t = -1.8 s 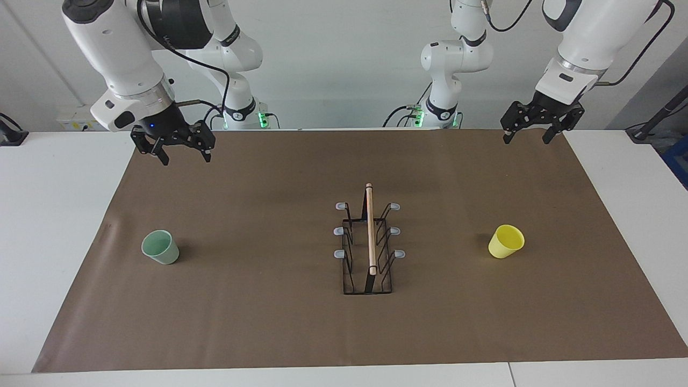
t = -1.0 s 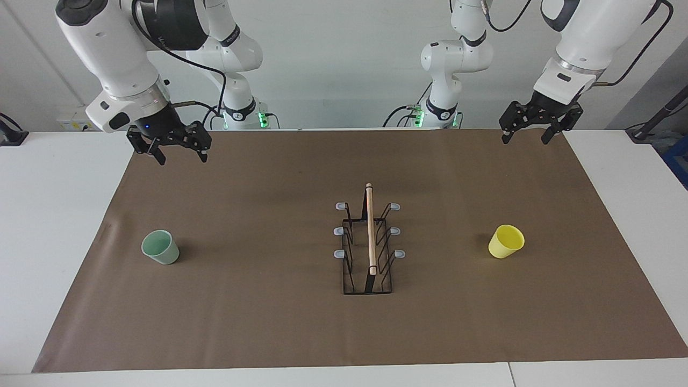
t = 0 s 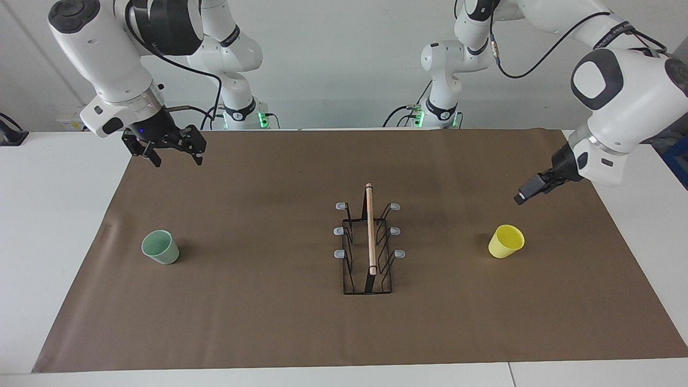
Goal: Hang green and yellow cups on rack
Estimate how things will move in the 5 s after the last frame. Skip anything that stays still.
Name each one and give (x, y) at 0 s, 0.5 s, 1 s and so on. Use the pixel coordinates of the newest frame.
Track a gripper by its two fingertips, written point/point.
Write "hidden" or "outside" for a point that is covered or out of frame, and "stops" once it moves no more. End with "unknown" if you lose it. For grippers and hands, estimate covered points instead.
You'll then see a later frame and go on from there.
yellow cup: (505, 241) (505, 241) (505, 241) (505, 241) (505, 241) (505, 241) (505, 241) (505, 241) (509, 242) (521, 241) (535, 241)
robot's left gripper: (524, 204)/(544, 192) (563, 231)/(546, 207) (553, 239)/(530, 215) (542, 240)/(518, 217) (534, 245)/(509, 224) (525, 253)/(500, 232) (518, 259)/(493, 238) (515, 261)/(490, 240) (510, 260)/(492, 245) (517, 259)/(498, 245) (538, 259)/(520, 245)
robot's right gripper: (160, 164)/(199, 162) (150, 173)/(190, 163) (170, 202)/(201, 185) (191, 232)/(205, 209) (215, 249)/(212, 225) (190, 256)/(185, 232) (176, 259)/(171, 236) (163, 262)/(159, 240) (154, 263)/(150, 244) (153, 263)/(151, 248) (159, 261)/(161, 244)

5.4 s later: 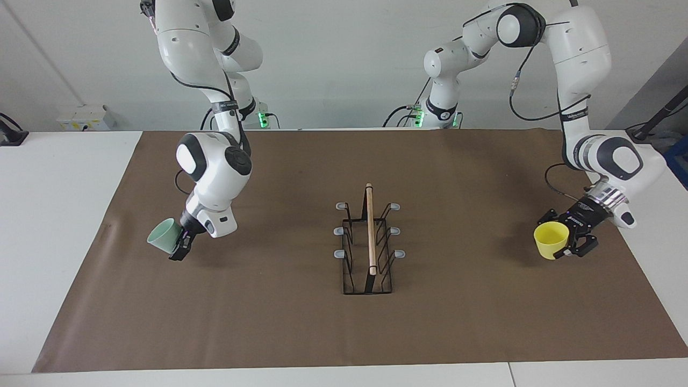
green cup: (166, 236) (217, 223) (268, 209) (289, 196) (311, 195) (345, 197) (349, 198) (355, 197) (358, 201) (355, 208) (350, 210)
yellow cup: (552, 240) (572, 236) (593, 232) (608, 222) (618, 206) (612, 199) (602, 195) (597, 194) (596, 193) (595, 193) (588, 194)
robot's left gripper: (566, 257)/(548, 243) (588, 252)/(574, 238) (597, 251)/(590, 235) (617, 237)/(616, 221) (624, 223)/(626, 203) (617, 217)/(618, 195) (605, 211)/(605, 188) (605, 210)/(604, 187) stops
robot's right gripper: (180, 256)/(188, 239) (214, 243)/(227, 227) (264, 225)/(278, 208) (295, 213)/(308, 193) (320, 214)/(335, 194) (346, 216)/(362, 199) (350, 216)/(366, 200) (357, 216)/(372, 199) (361, 217)/(377, 200) (356, 227)/(372, 211) (351, 227)/(366, 211)

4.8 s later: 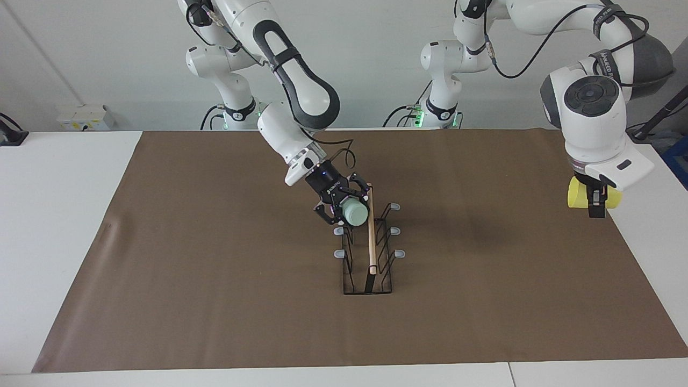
yellow cup: (595, 193) (581, 195) (558, 192) (541, 188) (520, 185) (484, 183) (444, 190) (412, 194) (408, 193) stops
robot's left gripper: (601, 210)/(601, 187) (590, 212)/(589, 188) (565, 206)/(560, 183) (552, 203)/(549, 180) (532, 202)/(529, 179) (479, 203)/(480, 182) (443, 210)/(445, 190) (418, 211)/(423, 191) (413, 210)/(419, 191) stops
robot's right gripper: (353, 228)/(369, 212) (346, 224)/(362, 210) (341, 223)/(363, 203) (335, 226)/(358, 204) (300, 248)/(318, 226) (252, 253)/(261, 228) (227, 237)/(231, 209) (223, 198)/(236, 168) (217, 166)/(242, 141) (236, 144)/(268, 127) (198, 153)/(233, 139)

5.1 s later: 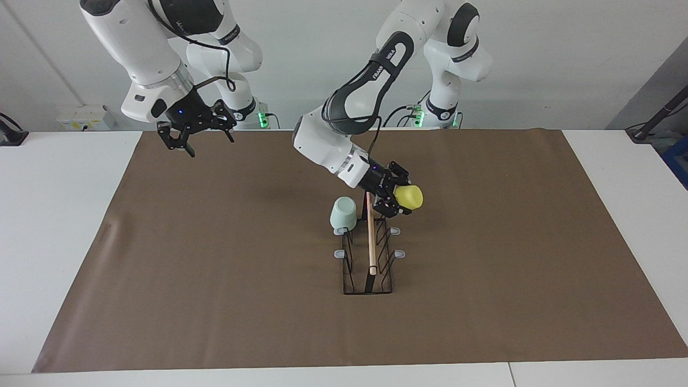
yellow cup: (405, 197) (390, 214) stops
robot's left gripper: (412, 213)/(417, 194) (405, 215)/(412, 188) (415, 214)/(420, 187) (470, 218)/(469, 189) (517, 231)/(520, 200) (530, 243)/(545, 220) (517, 209)/(551, 205) (512, 157)/(548, 158) (506, 150)/(540, 151) (510, 146)/(546, 147) (515, 138)/(553, 138)
robot's right gripper: (195, 153)/(231, 140) (180, 151)/(218, 144) (169, 160)/(208, 153) (173, 156)/(211, 150) stops

